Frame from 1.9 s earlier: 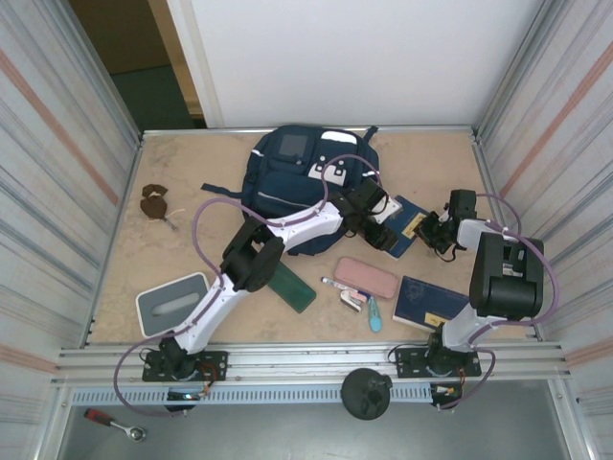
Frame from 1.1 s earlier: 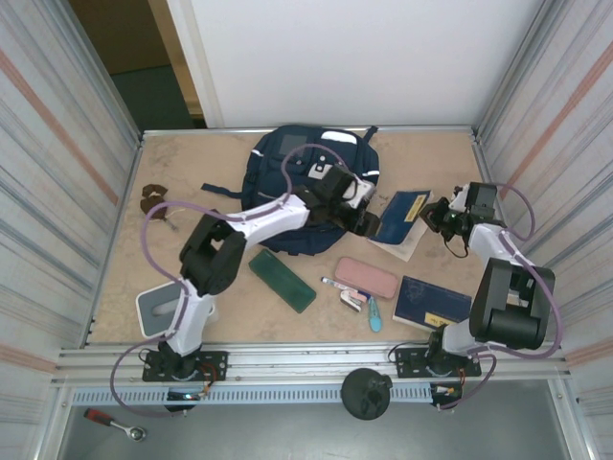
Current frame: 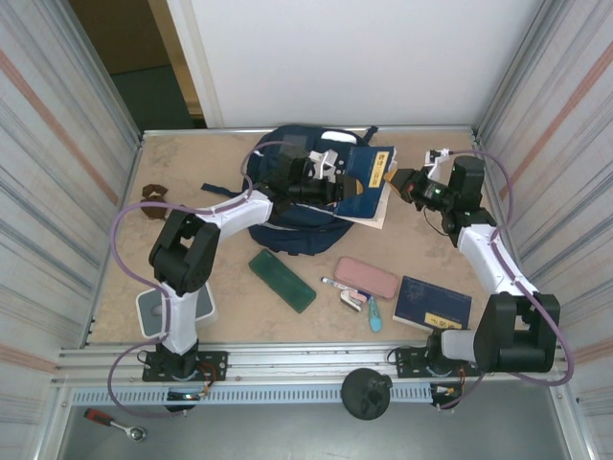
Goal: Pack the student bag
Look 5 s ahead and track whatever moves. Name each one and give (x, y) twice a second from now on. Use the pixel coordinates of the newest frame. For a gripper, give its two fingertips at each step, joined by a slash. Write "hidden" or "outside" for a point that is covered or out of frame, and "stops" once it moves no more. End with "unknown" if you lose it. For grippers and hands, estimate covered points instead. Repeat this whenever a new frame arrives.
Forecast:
blue book with yellow label: (367, 185) (359, 183) (344, 165) (329, 157) (338, 167) (354, 179) (367, 191) (371, 201) (390, 190) (406, 188) (405, 192)
navy backpack: (308, 189) (308, 189) (308, 189) (308, 189) (308, 189) (308, 189) (308, 189) (311, 188) (319, 189) stops
robot's left gripper: (348, 196)/(361, 192) (345, 189)/(345, 189) (328, 167)/(329, 167) (314, 170)/(315, 170) (311, 180)/(312, 180) (292, 190)/(305, 191) (242, 180)/(268, 191) (258, 203)/(278, 204) (299, 220)/(318, 227) (301, 196)/(314, 216) (317, 200)/(327, 224)
robot's right gripper: (387, 176)/(387, 176) (385, 183)/(385, 183) (367, 169)/(374, 178) (367, 162)/(377, 170) (338, 174)/(342, 175) (361, 173)/(362, 174) (378, 195)/(379, 196) (380, 203)/(380, 204) (415, 183)/(416, 184) (415, 189)/(416, 190) (415, 194)/(416, 195)

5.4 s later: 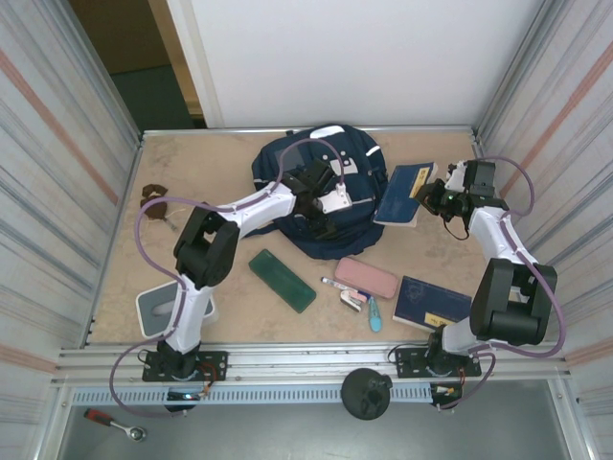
dark navy book with yellow label: (432, 306) (432, 306) (432, 306) (432, 306) (432, 306) (432, 306) (432, 306) (432, 306) (432, 279) (427, 255) (418, 245)
navy backpack: (323, 190) (323, 190) (324, 189) (323, 187) (322, 185) (320, 183) (316, 180) stops
robot's left gripper: (320, 208)/(329, 231) (326, 217)/(329, 224) (327, 204)/(327, 205) (318, 165)/(318, 166) (321, 160)/(321, 160) (320, 155)/(321, 155) (312, 172)/(312, 172) (304, 177)/(316, 183) (303, 189)/(317, 197) (299, 200)/(314, 206) (320, 214)/(334, 223)
robot's right gripper: (415, 195)/(417, 196) (416, 200)/(418, 201) (420, 201)/(421, 202) (384, 212)/(385, 213) (358, 186)/(359, 187) (338, 174)/(344, 185) (377, 209)/(400, 223) (392, 273)/(421, 291) (401, 251)/(426, 272) (375, 218)/(400, 228) (420, 225)/(442, 247)

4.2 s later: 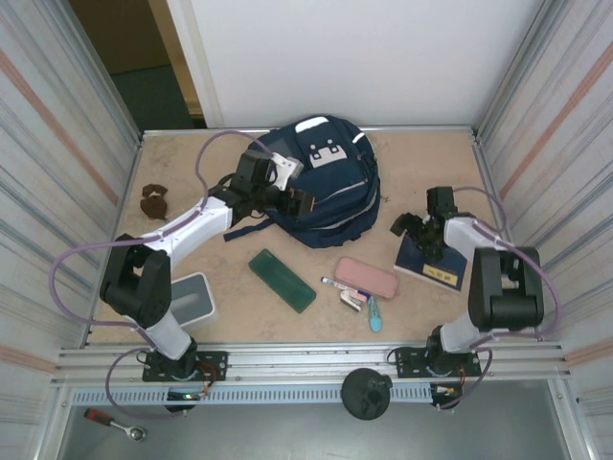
dark navy book with yellow label: (432, 261) (423, 251) (415, 241) (414, 239) (419, 240) (422, 241) (423, 235) (417, 232) (404, 238) stops
robot's left gripper: (299, 195)/(313, 202) (309, 206)/(323, 213) (336, 222)/(349, 232) (376, 239)/(390, 247) (384, 239)/(395, 244) (392, 254)/(401, 259) (402, 274)/(410, 281) (383, 251)/(394, 260) (371, 237)/(383, 245) (378, 244)/(389, 251) (379, 246)/(390, 254)
robot's right gripper: (396, 232)/(421, 248) (393, 214)/(419, 229) (419, 220)/(441, 242) (424, 218)/(446, 241) (415, 241)/(435, 264) (422, 245)/(434, 260) (435, 246)/(435, 246) (434, 230)/(434, 230) (419, 240)/(419, 240) (412, 241)/(418, 250) (414, 241)/(415, 242)

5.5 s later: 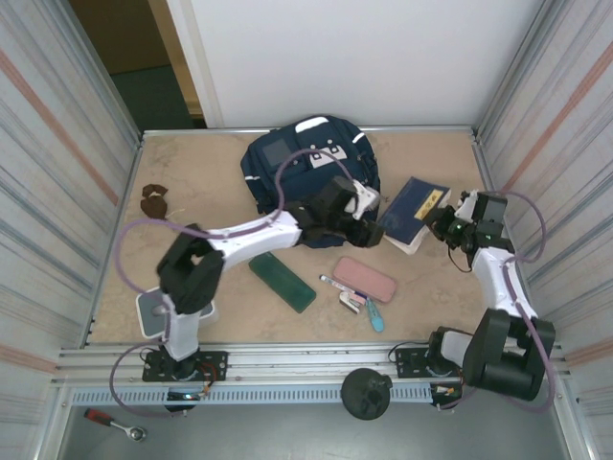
dark navy book with yellow label: (414, 214) (359, 190) (350, 193) (345, 184) (375, 183) (400, 184) (400, 192) (401, 200) (392, 206) (366, 200) (343, 174)
robot's left gripper: (366, 225)/(380, 235) (329, 189)/(342, 193) (334, 196)/(335, 196) (329, 190)/(329, 191) (321, 186)/(325, 188) (299, 194)/(317, 205) (316, 198)/(331, 216) (327, 207)/(329, 209) (324, 185)/(324, 185) (315, 162)/(316, 162) (312, 150)/(313, 150)
robot's right gripper: (424, 216)/(425, 217) (378, 194)/(378, 194) (369, 198)/(370, 198) (350, 199)/(361, 198) (350, 192)/(350, 192) (402, 195)/(404, 196) (403, 202)/(404, 204) (403, 209)/(404, 211) (399, 217)/(401, 218) (365, 210)/(366, 212) (333, 174)/(334, 176)

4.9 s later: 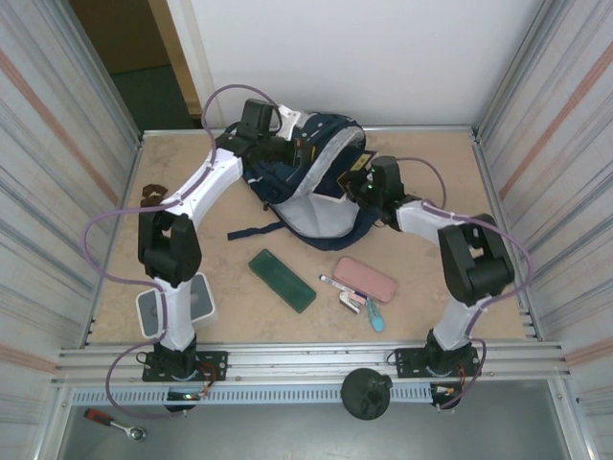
robot's left gripper: (314, 152)/(314, 153) (312, 149)/(313, 149) (312, 148)/(313, 148) (321, 171)/(333, 175) (246, 192)/(263, 188) (253, 198)/(267, 191) (264, 193)/(268, 191) (267, 201)/(268, 201) (269, 206)/(269, 206) (274, 208)/(275, 207) (275, 208)/(275, 208)
robot's right gripper: (340, 180)/(341, 182) (308, 161)/(312, 169) (339, 176)/(346, 185) (371, 221)/(381, 229) (351, 225)/(360, 229) (371, 213)/(375, 215) (375, 201)/(380, 202) (367, 192)/(380, 193) (341, 224)/(350, 224) (344, 216)/(356, 213) (303, 231)/(317, 224)

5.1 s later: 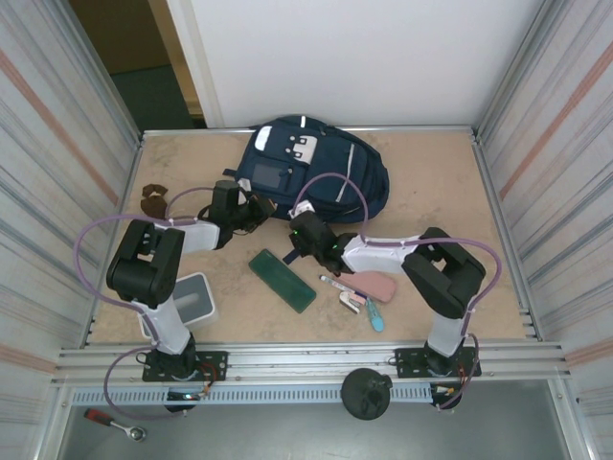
navy backpack: (312, 172) (313, 172) (313, 172) (313, 175) (310, 178) (306, 177) (305, 177) (305, 177) (305, 177) (304, 178) (301, 182)
robot's left gripper: (275, 208)/(276, 208) (276, 208)/(277, 208) (277, 209)/(277, 209) (276, 212)/(277, 212) (265, 210)/(265, 210) (257, 210)/(258, 209) (251, 195)/(266, 196) (301, 212)/(312, 228) (309, 218)/(315, 228) (308, 224)/(308, 224) (300, 219)/(304, 226)
robot's right gripper: (298, 233)/(311, 226) (295, 233)/(307, 228) (299, 225)/(304, 223) (312, 230)/(313, 230) (334, 230)/(335, 230) (338, 233)/(339, 233) (334, 231)/(335, 230) (334, 231)/(335, 231) (334, 231)/(334, 231) (352, 227)/(353, 227) (355, 227)/(355, 227)

